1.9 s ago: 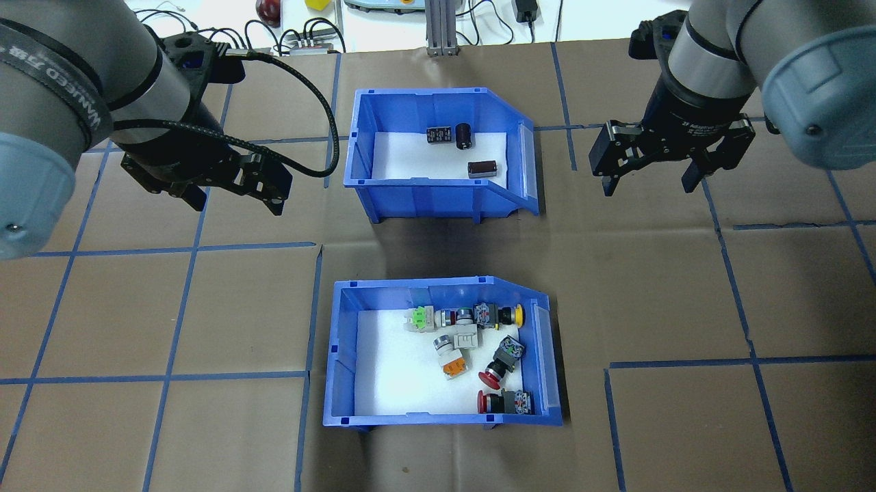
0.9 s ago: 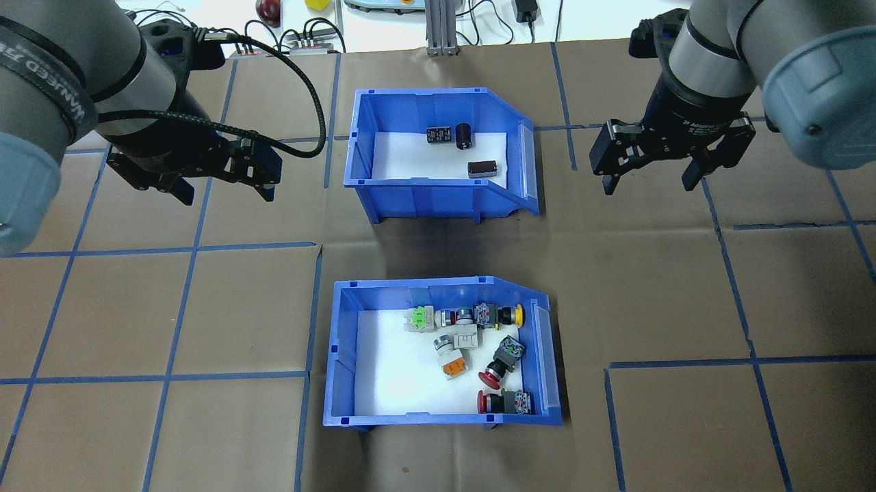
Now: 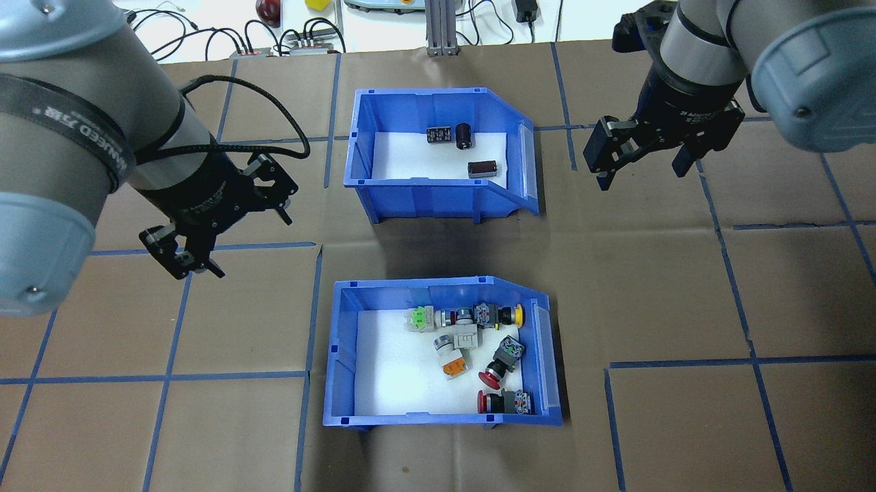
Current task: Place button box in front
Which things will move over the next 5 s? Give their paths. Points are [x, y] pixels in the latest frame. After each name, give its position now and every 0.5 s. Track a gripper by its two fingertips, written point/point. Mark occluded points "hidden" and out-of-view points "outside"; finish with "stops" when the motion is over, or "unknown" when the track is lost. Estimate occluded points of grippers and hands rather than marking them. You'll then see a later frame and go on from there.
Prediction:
blue bin with push buttons: [442, 353] [442, 353] [442, 353] [442, 353] [442, 353] [442, 353] [442, 353] [442, 353] [443, 353] [441, 332] [420, 275]
blue bin with black capacitors: [441, 154] [441, 154] [441, 154] [441, 154] [441, 154] [441, 154] [441, 154] [442, 149] [467, 110] [549, 78] [640, 77]
robot's left gripper: [223, 270]/[285, 224] [307, 388]/[338, 322] [370, 429]/[385, 364] [384, 454]/[395, 390] [399, 451]/[407, 389] [402, 450]/[408, 402] [405, 444]/[409, 408] [411, 432]/[414, 405] [421, 422]/[421, 422] [426, 412]/[426, 412] [399, 340]/[399, 340]
robot's right gripper: [604, 183]/[674, 172] [566, 154]/[616, 121] [481, 144]/[510, 100] [431, 161]/[442, 114] [414, 195]/[416, 151] [411, 211]/[412, 173] [417, 198]/[417, 188] [426, 183]/[426, 181] [453, 148]/[453, 146] [533, 113]/[533, 110] [635, 101]/[634, 99]

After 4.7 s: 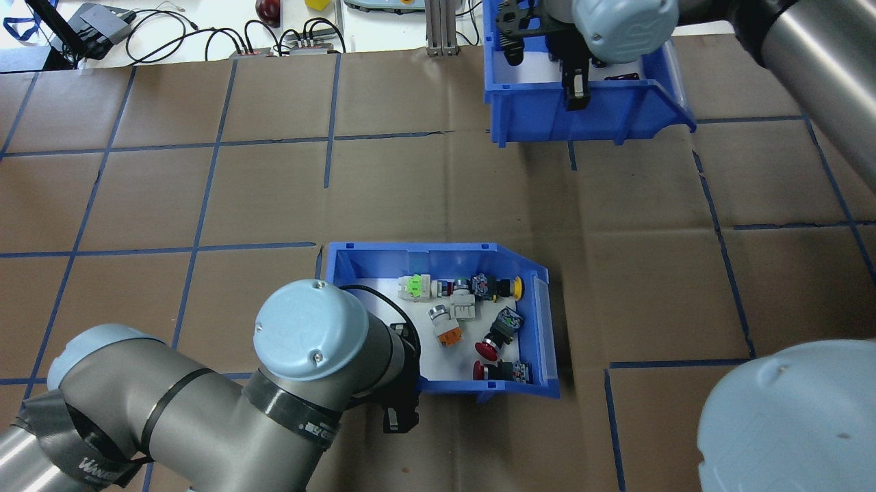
blue bin with push buttons: [438, 320] [408, 244] [395, 172] [412, 122] [446, 113] [461, 116] [458, 130] [454, 143] stops
blue bin with black capacitors: [586, 67] [678, 83] [702, 128] [716, 163] [721, 171] [721, 172] [721, 175] [721, 186] [709, 219] [665, 256] [595, 277]
robot's left gripper: [416, 388]/[416, 388] [388, 310]/[388, 310] [370, 226]/[370, 226] [386, 168]/[386, 168] [437, 157]/[437, 157] [450, 168]/[450, 155] [440, 175]/[441, 132] [420, 172]/[421, 125] [328, 191]/[361, 137] [222, 222]/[295, 179] [167, 231]/[251, 237]
robot's right gripper: [572, 105]/[572, 102] [675, 114]/[675, 111] [708, 171]/[707, 169] [720, 205]/[719, 203] [735, 217]/[733, 213] [734, 217]/[732, 214] [733, 220]/[731, 217] [731, 226]/[729, 223] [722, 273]/[720, 269] [669, 315]/[668, 311] [583, 340]/[583, 335]

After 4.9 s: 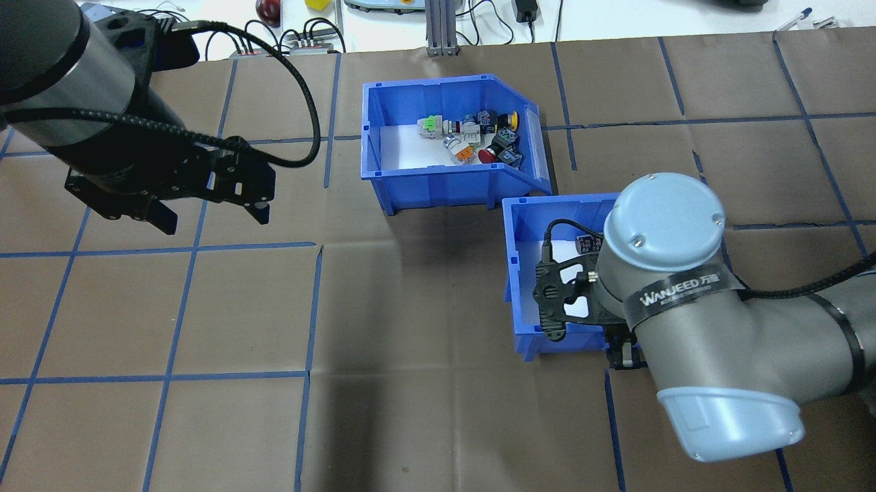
blue bin with black capacitors: [616, 273] [546, 285] [517, 296] [502, 305] stops
robot's left gripper: [179, 227]/[264, 218] [167, 239]/[248, 250] [168, 236]/[248, 242] stops
robot's right gripper: [608, 335]/[607, 330] [528, 349]/[528, 344] [504, 360]/[504, 355] [488, 395]/[484, 332] [490, 385]/[486, 322] [525, 361]/[527, 294] [580, 294]/[611, 237] [615, 228]/[679, 197] [621, 179]/[696, 172] [617, 157]/[690, 154] [619, 160]/[692, 156]

